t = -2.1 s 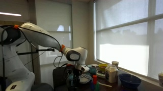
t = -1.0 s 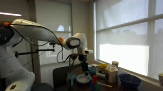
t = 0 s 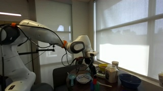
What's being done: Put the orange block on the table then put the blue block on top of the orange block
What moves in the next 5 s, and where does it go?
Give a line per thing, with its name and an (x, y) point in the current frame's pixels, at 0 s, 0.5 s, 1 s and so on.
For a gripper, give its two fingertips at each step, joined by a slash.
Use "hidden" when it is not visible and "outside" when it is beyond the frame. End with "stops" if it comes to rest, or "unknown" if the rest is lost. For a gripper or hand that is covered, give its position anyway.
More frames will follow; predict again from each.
orange block: (95, 80) (95, 80) (95, 80) (95, 80) (91, 79) (89, 84) (87, 89) (87, 90) stops
gripper: (96, 78)/(93, 74) (97, 79)/(95, 75) (97, 79)/(96, 78) (97, 78)/(96, 76) (93, 78)/(92, 76) (88, 89)/(88, 86) outside/(87, 90) outside/(88, 89) (89, 90)/(89, 83) (89, 82)/(88, 76) (91, 83)/(90, 77)

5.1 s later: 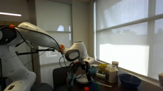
blue cylindrical block: (92, 85) (92, 85) (92, 84) (92, 82) (90, 81) (88, 83) (86, 85) stops
gripper: (91, 83)/(90, 77) (92, 85)/(91, 79) (93, 84)/(92, 82) (93, 82)/(93, 79) (90, 79)/(90, 77) (88, 82)/(88, 79) (86, 84)/(86, 81) stops

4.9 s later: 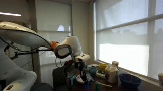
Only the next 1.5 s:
gripper: (87, 84)/(86, 81) (87, 84)/(86, 80) (87, 83)/(86, 76) (88, 77)/(87, 71)

